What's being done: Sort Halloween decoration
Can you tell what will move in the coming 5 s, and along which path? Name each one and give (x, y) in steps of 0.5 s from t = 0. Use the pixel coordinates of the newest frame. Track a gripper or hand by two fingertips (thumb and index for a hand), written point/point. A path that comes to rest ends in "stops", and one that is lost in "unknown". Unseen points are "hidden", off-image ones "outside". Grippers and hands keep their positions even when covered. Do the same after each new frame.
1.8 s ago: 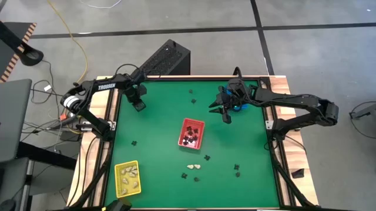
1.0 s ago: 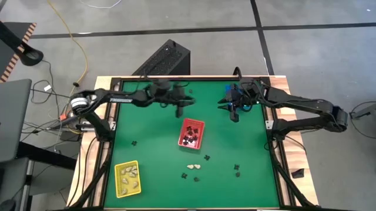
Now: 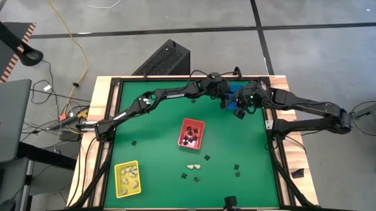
white ghost decoration: (197, 166) (197, 166) (197, 166) (197, 166) (197, 166) (197, 166) (197, 166) (174, 170) (146, 175) (134, 174) (133, 172)
robot's left gripper: (234, 93)/(235, 97) (209, 75)/(211, 81) (182, 93)/(183, 98) (170, 112)/(170, 116) (170, 121)/(170, 127) (169, 123)/(169, 129) (158, 121)/(158, 128) (155, 120)/(155, 127) stops
robot's right gripper: (232, 101)/(235, 97) (235, 108)/(238, 105) (231, 145)/(231, 141) (211, 165)/(209, 160) (198, 175)/(195, 167) (196, 171)/(195, 163) (197, 168)/(197, 165) (183, 167)/(182, 163) (142, 182)/(140, 178) (131, 173)/(130, 168) (137, 177)/(133, 167)

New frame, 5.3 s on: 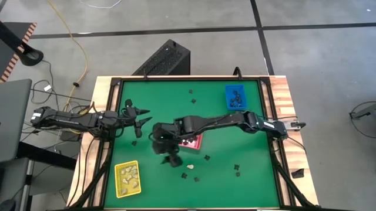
black spider decoration: (134, 143) hidden hidden hidden hidden hidden hidden hidden (187, 137) stops
robot's left gripper: (150, 112)/(152, 117) (145, 116)/(147, 121) (139, 137)/(141, 142) (136, 141)/(136, 147) (133, 141)/(133, 147) (134, 141)/(133, 146) (134, 141)/(134, 145) (149, 139)/(149, 142) (184, 132)/(183, 136) (192, 129)/(192, 134) (190, 105)/(191, 111)
robot's right gripper: (161, 165)/(156, 156) (211, 146)/(208, 138) (220, 137)/(217, 131) (229, 127)/(228, 121) (230, 128)/(229, 121) (229, 128)/(228, 121) (229, 128)/(228, 121) (229, 128)/(228, 121) (229, 127)/(227, 120) (225, 124)/(225, 117) (218, 120)/(218, 114)

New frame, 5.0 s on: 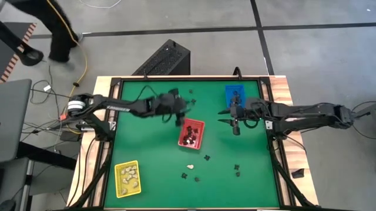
robot's left gripper: (190, 105)/(191, 111) (190, 82)/(193, 86) (189, 87)/(193, 90) (191, 90)/(194, 93) (190, 92)/(194, 95) (193, 91)/(197, 93) (193, 91)/(196, 93) (192, 91)/(196, 93) (195, 93)/(199, 94) stops
robot's right gripper: (218, 120)/(218, 114) (218, 119)/(218, 113) (221, 121)/(221, 115) (222, 122)/(222, 116) (222, 122)/(222, 116) (222, 122)/(222, 116) (222, 122)/(222, 116) (221, 121)/(222, 116) (220, 125)/(220, 119) (220, 129)/(220, 123) (220, 129)/(220, 123)

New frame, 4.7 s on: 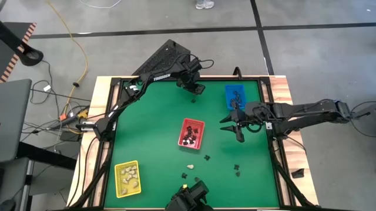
human hand: outside outside outside outside outside outside outside (331, 54)/(325, 49) (326, 86)/(320, 81) (321, 126)/(314, 121) (318, 150)/(311, 145)
robot's left gripper: (194, 94)/(198, 95) (194, 94)/(197, 95) (195, 94)/(197, 95) (205, 89)/(208, 91) (231, 91)/(233, 94) (230, 93)/(232, 97) (220, 83)/(221, 89) (183, 63)/(185, 70) (159, 69)/(162, 77) (155, 104)/(158, 112) (157, 114)/(160, 122)
robot's right gripper: (220, 129)/(220, 123) (220, 129)/(220, 123) (220, 129)/(220, 123) (221, 129)/(220, 123) (221, 128)/(220, 122) (221, 127)/(220, 121) (223, 127)/(223, 121) (224, 144)/(224, 138) (223, 159)/(223, 153) (224, 163)/(224, 159) (230, 167)/(233, 164)

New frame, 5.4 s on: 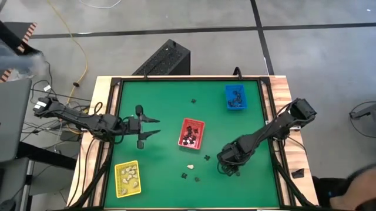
robot's right gripper: (234, 170)/(240, 165) (233, 169)/(240, 164) (232, 169)/(240, 164) (232, 170)/(240, 166) (233, 172)/(241, 167) (233, 171)/(239, 168) (230, 170)/(236, 166) (205, 155)/(208, 151) (194, 138)/(196, 133) (191, 120)/(194, 115) (190, 101)/(195, 97)

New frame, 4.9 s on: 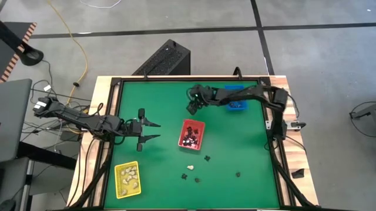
human hand: outside outside outside outside outside outside outside outside (344, 210)/(340, 207) (338, 209)/(334, 204) (334, 210)/(329, 206)
robot's left gripper: (161, 127)/(160, 135) (161, 127)/(160, 135) (161, 126)/(161, 134) (161, 126)/(161, 134) (161, 126)/(161, 134) (161, 126)/(161, 134) (161, 126)/(161, 134) (161, 126)/(161, 134) (161, 126)/(161, 134) (164, 131)/(163, 138) (164, 136)/(162, 144)
robot's right gripper: (189, 104)/(194, 99) (189, 102)/(195, 97) (188, 103)/(194, 98) (190, 104)/(195, 100) (190, 105)/(196, 100) (190, 103)/(194, 100) (183, 126)/(185, 121) (187, 135)/(190, 130) (192, 151)/(194, 144) (203, 161)/(206, 153) (205, 163)/(209, 155)

